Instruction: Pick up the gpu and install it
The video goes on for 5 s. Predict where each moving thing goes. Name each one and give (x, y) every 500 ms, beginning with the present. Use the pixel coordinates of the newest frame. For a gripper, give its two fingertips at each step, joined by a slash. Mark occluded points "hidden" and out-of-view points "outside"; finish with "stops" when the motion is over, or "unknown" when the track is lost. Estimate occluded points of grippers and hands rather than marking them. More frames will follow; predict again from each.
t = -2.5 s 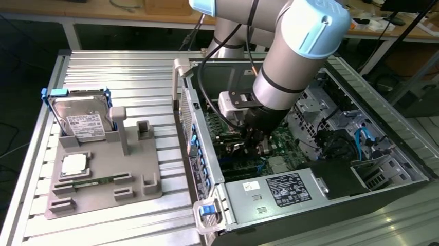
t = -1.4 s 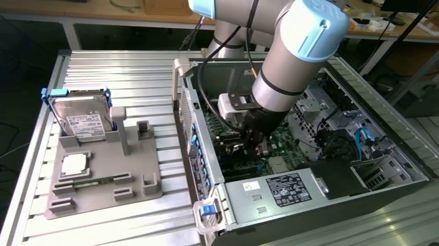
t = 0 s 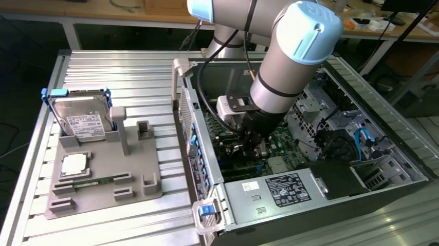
gripper: (239, 149)/(241, 155) (239, 149)/(241, 155) (239, 149)/(241, 155) (239, 149)/(241, 155) (239, 149)/(241, 155) (239, 149)/(241, 155) (239, 149)/(241, 155) (240, 142)/(244, 156) (242, 135)/(247, 150) (245, 141)/(245, 142) (245, 141)/(245, 142)

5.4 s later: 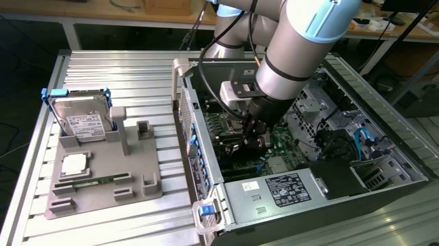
gripper: (245, 141)/(245, 142) (245, 141)/(245, 142) (239, 142)/(239, 142) (233, 143)/(233, 143) (232, 140)/(232, 141) (231, 140)/(231, 140) (225, 141)/(225, 141) stops

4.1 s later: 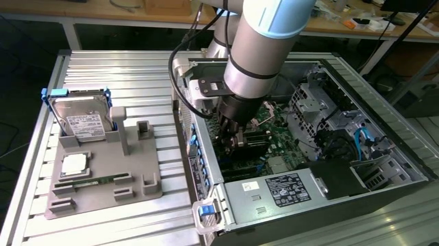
gripper: (223, 143)/(223, 143) (223, 143)/(223, 143) (223, 142)/(223, 142) (225, 140)/(225, 140) (222, 138)/(222, 139) (217, 138)/(217, 138) (217, 136)/(217, 136) (217, 135)/(217, 135) (217, 133)/(217, 133) (215, 133)/(215, 133) (212, 133)/(212, 133)

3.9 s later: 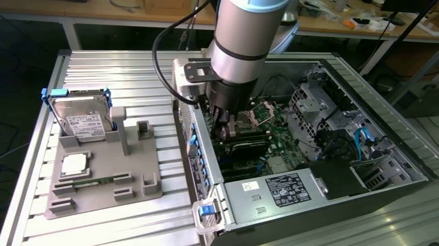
gripper: (217, 133)/(217, 133) (216, 133)/(216, 133) (213, 133)/(213, 133) (210, 133)/(210, 133) stops

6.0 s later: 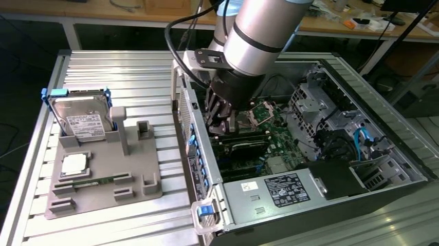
gripper: (208, 132)/(209, 132) (208, 133)/(208, 134) (208, 134)/(208, 135) (208, 134)/(208, 135) (210, 128)/(210, 128) (211, 128)/(211, 128) (213, 128)/(213, 128) (216, 128)/(216, 128) stops

